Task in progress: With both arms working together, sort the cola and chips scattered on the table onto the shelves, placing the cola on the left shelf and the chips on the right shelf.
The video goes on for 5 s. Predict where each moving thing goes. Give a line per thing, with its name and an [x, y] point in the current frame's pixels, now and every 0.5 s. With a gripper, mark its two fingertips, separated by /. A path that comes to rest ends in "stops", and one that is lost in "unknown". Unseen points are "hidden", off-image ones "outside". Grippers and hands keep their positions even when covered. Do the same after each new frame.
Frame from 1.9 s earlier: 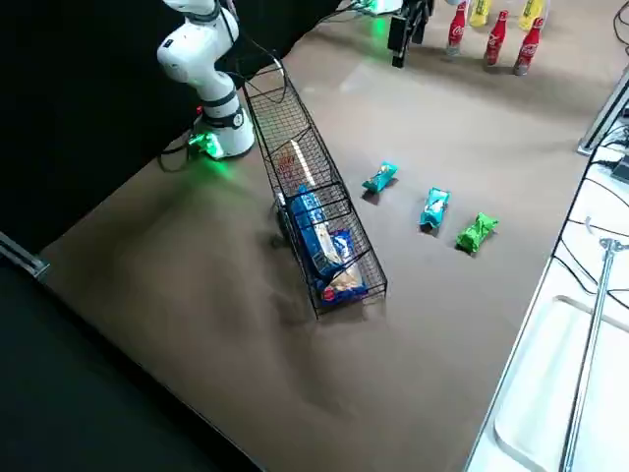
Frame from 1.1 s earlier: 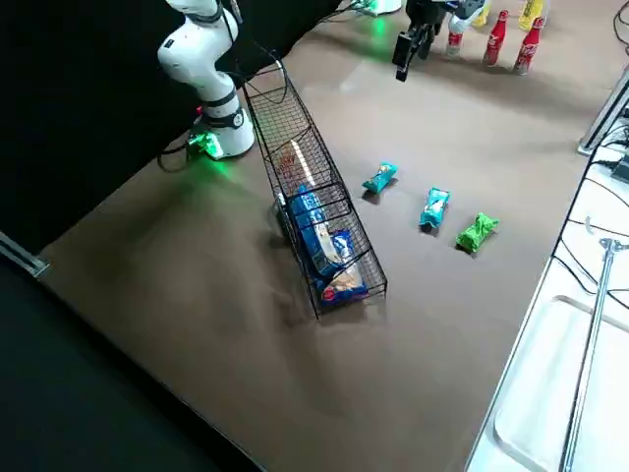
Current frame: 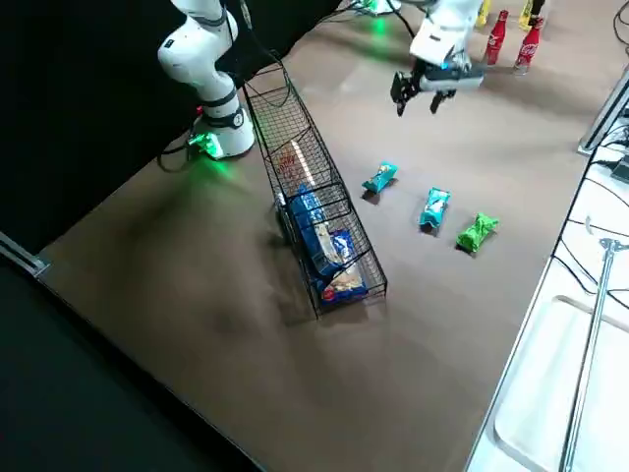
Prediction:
teal chip bag: [380, 178] [380, 178] [380, 178] [380, 178] [382, 178] [385, 176] [403, 152] [362, 100] [325, 58] [312, 79] [299, 100]
robot's left gripper: [533, 23]/[536, 15] [534, 24]/[537, 17] [538, 24]/[540, 18] [536, 27]/[538, 21] [535, 28]/[537, 23] [540, 28]/[540, 24] [542, 26]/[543, 23] outside outside outside outside
robot's right gripper: [400, 114]/[430, 111] [389, 147]/[416, 153] [386, 172]/[409, 182] [372, 168]/[392, 179] [374, 175]/[386, 182] [391, 179]/[392, 179] [406, 150]/[406, 150] [388, 89]/[389, 89] [325, 56]/[326, 56] [297, 79]/[298, 79] [290, 97]/[294, 97]

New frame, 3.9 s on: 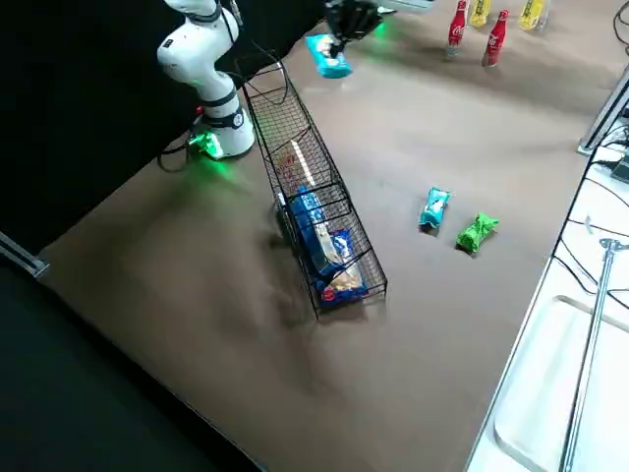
teal chip bag: [327, 55] [314, 76] [301, 97] [290, 114] stops
teal chip bag: [434, 208] [434, 208] [434, 208] [434, 208] [434, 208] [434, 208] [435, 208] [435, 208] [437, 207] [436, 202] [401, 150]
robot's right gripper: [333, 56]/[334, 56] [299, 75]/[300, 75] [290, 96]/[293, 96] [293, 92]/[309, 94] [366, 95]/[384, 94] [417, 139]/[438, 140] [438, 175]/[460, 177] [428, 201]/[449, 203] [428, 205]/[444, 207] [435, 203]/[443, 204] [413, 140]/[422, 141]

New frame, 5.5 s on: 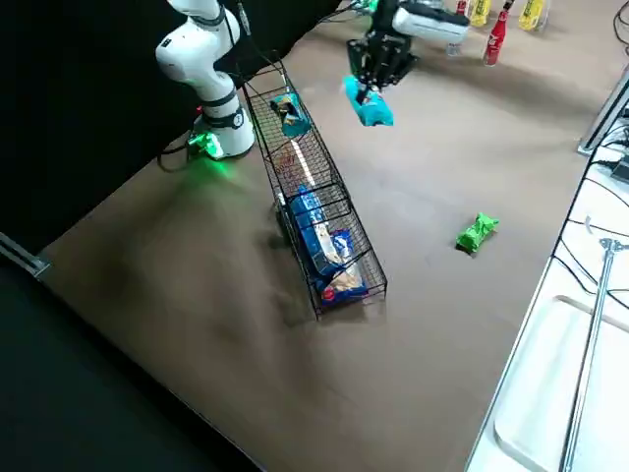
teal chip bag: [290, 114] [290, 114] [289, 113] [287, 110] [288, 104] [291, 99] [281, 102] stops
teal chip bag: [368, 101] [309, 126] [294, 147] [297, 146] [297, 136] [298, 136] [294, 140] stops
robot's left gripper: [508, 7]/outside [507, 18]/[514, 9] [504, 19]/[510, 11] [501, 20]/[505, 13] [500, 20]/[503, 15] [510, 13]/[512, 9] outside outside outside outside outside
robot's right gripper: [358, 102]/[367, 103] [292, 124]/[303, 124] [288, 147]/[297, 147] [291, 145]/[300, 144] [288, 131]/[299, 131] [290, 125]/[308, 124] [295, 117]/[315, 118] [333, 101]/[354, 98] [395, 137]/[417, 134] [435, 172]/[459, 172] [465, 200]/[494, 202]

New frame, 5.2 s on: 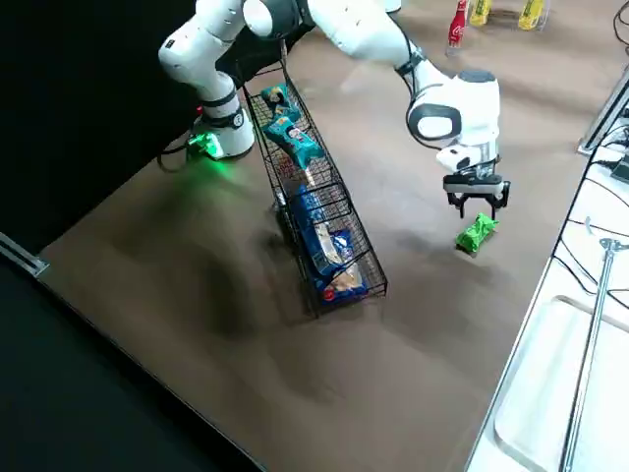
green chip bag: [477, 232] [476, 232] [476, 228] [477, 222] [478, 216] [422, 171] [357, 121] [337, 135] [323, 159] [309, 183] [309, 185]
robot's left gripper: outside outside outside outside outside [451, 9]/[465, 2] [455, 13]/[467, 7] [456, 10]/[465, 5] [458, 9]/[464, 6] [463, 8]/[467, 5] outside
robot's right gripper: [465, 215]/[495, 216] [466, 226]/[495, 226] [467, 229]/[495, 230] [480, 232]/[485, 232] [480, 222]/[483, 222] [434, 166]/[437, 166] [366, 118]/[370, 117] [313, 131]/[316, 131] [300, 146]/[303, 147] [295, 147]/[312, 148] [351, 132]/[368, 127]

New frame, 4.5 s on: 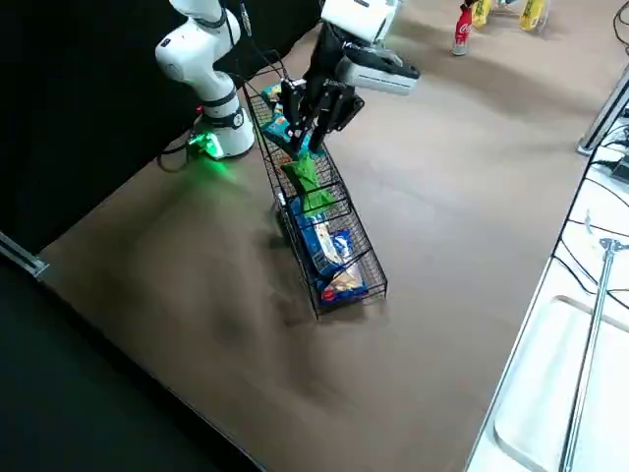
robot's left gripper: [463, 8]/[468, 4] outside outside outside outside outside outside outside outside outside outside
robot's right gripper: [295, 147]/[312, 148] [356, 129]/[373, 123] [398, 89]/[420, 74] [404, 72]/[424, 51] [393, 44]/[415, 19] [363, 34]/[385, 12] [346, 40]/[370, 17] [333, 46]/[357, 23] [335, 44]/[360, 23] [339, 44]/[363, 23] [342, 48]/[366, 27]

